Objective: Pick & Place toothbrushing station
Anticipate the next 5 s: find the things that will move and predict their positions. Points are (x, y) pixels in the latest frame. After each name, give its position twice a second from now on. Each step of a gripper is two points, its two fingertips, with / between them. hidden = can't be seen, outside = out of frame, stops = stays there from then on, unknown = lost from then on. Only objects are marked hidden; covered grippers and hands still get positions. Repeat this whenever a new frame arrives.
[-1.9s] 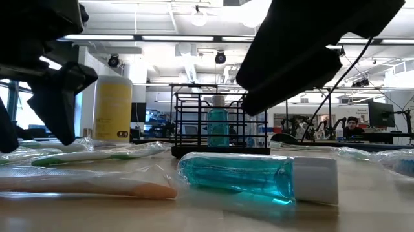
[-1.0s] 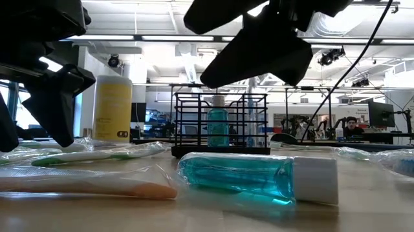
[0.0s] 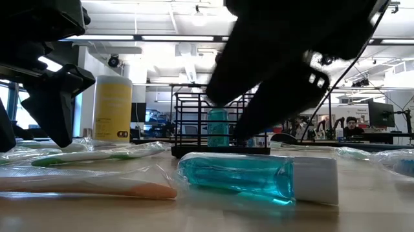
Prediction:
robot's left gripper: (68, 145)/(12, 149) (70, 142)/(13, 144) (73, 139)/(21, 139) (121, 24)/outside outside outside outside outside outside outside outside
robot's right gripper: (208, 114)/(234, 147) (222, 230)/(241, 211) (225, 225)/(231, 221) outside/(186, 15) outside outside outside outside outside outside outside

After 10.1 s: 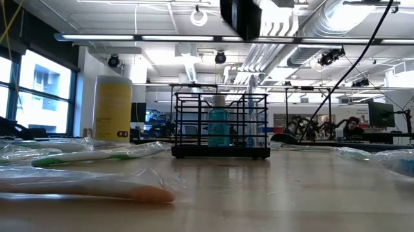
teal mouthwash bottle with white cap: hidden hidden hidden hidden hidden hidden hidden hidden (174, 4) (178, 22) (192, 54)
robot's left gripper: outside outside outside outside outside outside outside outside outside (188, 28)/(182, 26) (186, 58)/(181, 57)
robot's right gripper: outside outside outside outside outside outside outside outside outside/(228, 12) outside outside

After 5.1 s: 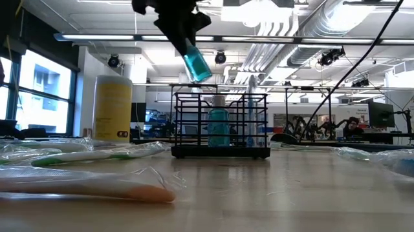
teal mouthwash bottle with white cap: (195, 60) (207, 64) (212, 79) (210, 84) (209, 88) (208, 94) (209, 97) (211, 98) (208, 107) (206, 114) (207, 118)
wrapped blue toothbrush: (252, 113) (252, 113) (252, 113) (252, 113) (252, 113) (251, 113) (250, 113) (249, 113) (244, 115) (233, 115) (228, 115)
robot's left gripper: (190, 57)/(185, 55) (204, 63)/(199, 61) (207, 74)/(202, 72) (207, 73)/(203, 70) (207, 82)/(203, 79) (204, 91)/(199, 89) (205, 93)/(200, 91) (207, 94)/(204, 93) (207, 97)/(204, 96) (202, 109)/(199, 109) (202, 107)/(199, 107)

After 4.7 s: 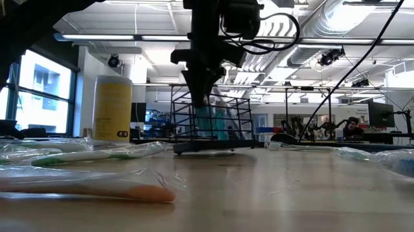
teal mouthwash bottle with white cap: (205, 116) (208, 119) (206, 124) (206, 124) (206, 124) (208, 124) (214, 124) (219, 124) stops
teal mouthwash bottle with white cap: (221, 122) (226, 125) stops
robot's left gripper: (200, 108)/(197, 108) (203, 107)/(200, 108) (208, 107)/(203, 108) (208, 107)/(205, 108) (208, 107)/(205, 108) (208, 107)/(205, 108) (208, 105)/(202, 107) (214, 89)/(209, 91) (208, 57)/(203, 57) outside outside

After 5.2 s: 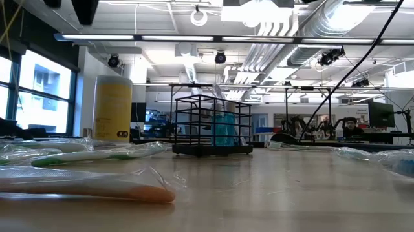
wrapped green and white toothbrush: (100, 155) (100, 155) (100, 155) (100, 155) (101, 154) (92, 151) (69, 95) (75, 12) (107, 9) (114, 12) (110, 10)
robot's left gripper: (90, 29)/(63, 13) (152, 78)/(152, 66) (146, 117)/(150, 112) (139, 139)/(143, 139) (131, 159)/(136, 163) (129, 165)/(129, 165) (124, 84)/(124, 84) outside outside outside outside
robot's right gripper: outside (284, 17)/(287, 23) (283, 14)/(287, 21) (284, 16)/(287, 23) (283, 16)/(287, 23) (284, 16)/(287, 23) (284, 30)/(288, 36) outside outside outside outside

